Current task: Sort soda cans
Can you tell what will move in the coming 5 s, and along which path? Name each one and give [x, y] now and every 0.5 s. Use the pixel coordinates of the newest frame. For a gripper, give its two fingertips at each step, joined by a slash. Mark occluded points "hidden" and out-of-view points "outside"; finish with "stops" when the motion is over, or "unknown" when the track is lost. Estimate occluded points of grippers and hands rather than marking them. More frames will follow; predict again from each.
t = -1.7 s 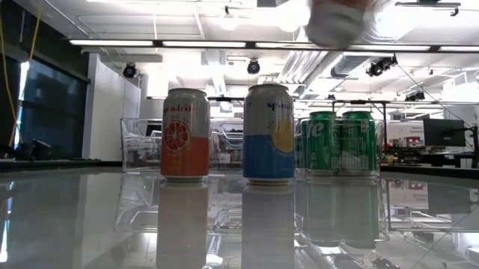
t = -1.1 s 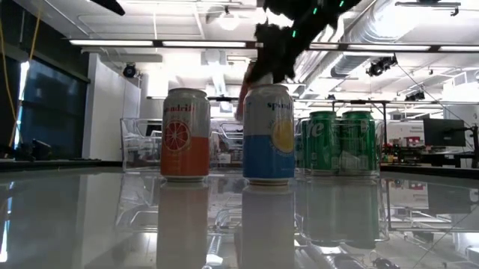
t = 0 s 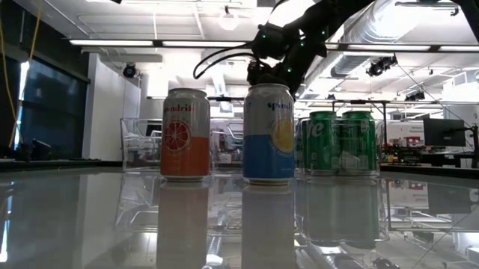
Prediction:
green Sprite can: [323, 143] [323, 143] [323, 143] [321, 142] [316, 142] [308, 142] [306, 142] [307, 143] [311, 144] stops
green Sprite can: [358, 143] [358, 143] [358, 143] [357, 143] [351, 142] [343, 142] [338, 142] [340, 143] [347, 143] stops
clear plastic bin: [340, 147] [340, 147] [340, 147] [339, 147] [337, 147] [333, 148] stops
robot's left gripper: outside outside outside outside outside outside outside outside outside outside [96, 20]/[111, 4]
robot's right gripper: [255, 130]/[262, 133] [237, 85]/[247, 94] [307, 83]/[307, 89] [395, 143]/[395, 143] [351, 154]/[351, 154] [330, 149]/[330, 149] [312, 141]/[312, 141] [306, 131]/[306, 131] [282, 53]/[282, 53] [204, 27]/[204, 29] [188, 30]/[191, 58]

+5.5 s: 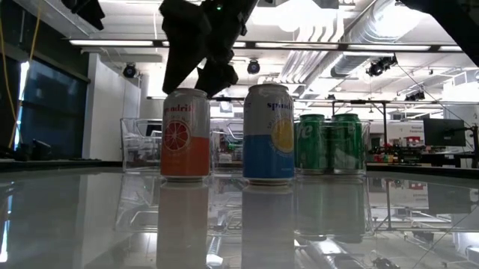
orange and white Spindrift can: [186, 135] [186, 135] [190, 111] [229, 97] [230, 117] [232, 137] [232, 141] [232, 141] [231, 141] stops
robot's left gripper: [100, 19]/[100, 8] [104, 14]/[102, 1] [106, 12]/outside [106, 12]/outside [106, 11]/outside [106, 11]/outside [121, 32]/[110, 0] [141, 80]/[133, 53] [154, 122]/[153, 115] [163, 118]/[163, 113] [160, 82]/[161, 66]
robot's right gripper: [169, 91]/[191, 107] [173, 116]/[192, 120] [176, 66]/[195, 76] [216, 87]/[229, 93] [225, 127]/[238, 129] [212, 107]/[230, 114] [249, 54]/[266, 58] [244, 96]/[256, 105] [237, 135]/[238, 136] [228, 131]/[228, 131] [250, 86]/[250, 86]

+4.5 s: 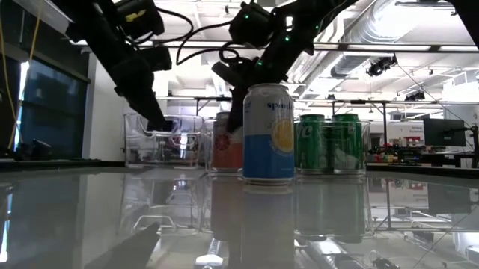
green Sprite can: [311, 144] [311, 144] [311, 144] [311, 144] [311, 144] [307, 144] [302, 144] stops
green Sprite can: [347, 143] [347, 143] [347, 143] [347, 143] [347, 143] [342, 143] [336, 143] stops
clear plastic bin: [329, 148] [329, 148] [329, 148] [329, 148] [329, 148] [325, 148] [319, 148] stops
robot's left gripper: [163, 118]/[163, 113] [160, 82]/[161, 66] [158, 70]/[159, 52] [157, 71]/[159, 52] [157, 72]/[162, 52] [157, 72]/[162, 53] [156, 72]/[162, 52] [157, 70]/[158, 49] [155, 69]/[150, 46] [126, 87]/[119, 59] [122, 84]/[115, 54]
robot's right gripper: [228, 131]/[228, 131] [250, 86]/[250, 86] [356, 72]/[356, 72] [420, 122]/[420, 122] [374, 150]/[374, 150] [353, 146]/[353, 146] [367, 123]/[367, 123] [308, 32]/[308, 32] outside outside/[253, 32] [265, 49]/[269, 70]

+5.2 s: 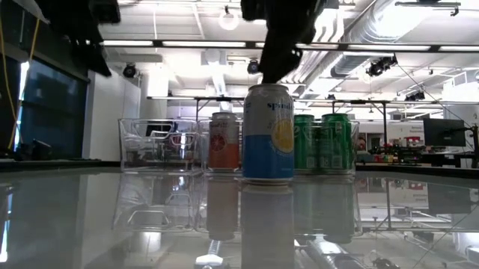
blue and white Spindrift can: [269, 134] [269, 134] [210, 73] [182, 74] [184, 104] [177, 131] [177, 132] [178, 133] [180, 135] [181, 137] [178, 140]
robot's left gripper: [109, 68]/[100, 36] [103, 41]/[98, 9] [100, 6]/outside [101, 3]/outside [105, 6]/outside [120, 34]/[113, 6] [121, 41]/[117, 19] [119, 44]/[114, 23] [118, 44]/[113, 24] [126, 45]/[122, 25] [119, 38]/[117, 17]
robot's right gripper: [261, 71]/[263, 88] [267, 111]/[262, 120] [212, 63]/[225, 82] [176, 48]/[195, 67] [177, 90]/[198, 102] [168, 115]/[190, 125] [169, 116]/[190, 125] [169, 117]/[191, 126] stops

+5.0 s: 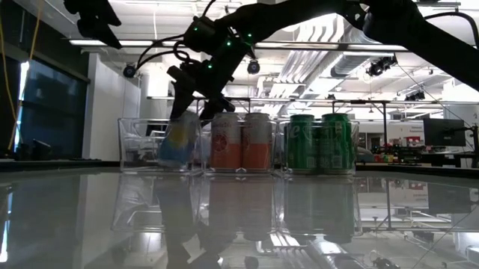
robot's left gripper: [119, 38]/[118, 16] [105, 30]/[104, 5] [97, 25]/[97, 1] [109, 15]/outside [111, 12]/outside [111, 10]/outside [111, 10]/outside [111, 10]/outside [116, 8]/outside [123, 13]/outside [127, 6]/outside
robot's right gripper: [171, 119]/[193, 128] [169, 111]/[191, 121] [182, 81]/[206, 90] outside/[294, 14] outside outside outside outside [326, 72]/[391, 88] [228, 122]/[270, 133] [228, 127]/[269, 136]

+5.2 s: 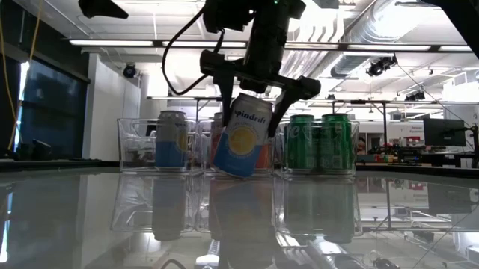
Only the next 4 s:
blue and white Spindrift can: [243, 136] [240, 136] [237, 137] [228, 137] [221, 137] stops
robot's left gripper: [127, 7]/outside [126, 7]/outside [126, 7]/outside [125, 7]/outside [124, 9]/outside [119, 18]/outside [148, 3]/outside [190, 30]/outside [221, 67]/[245, 42]
robot's right gripper: [228, 127]/[268, 137] [224, 126]/[263, 137] [222, 127]/[260, 137] [213, 123]/[251, 137] [210, 120]/[249, 135] [217, 84]/[255, 98] [281, 22]/[310, 36] [350, 39]/[371, 59] [369, 54]/[381, 73]

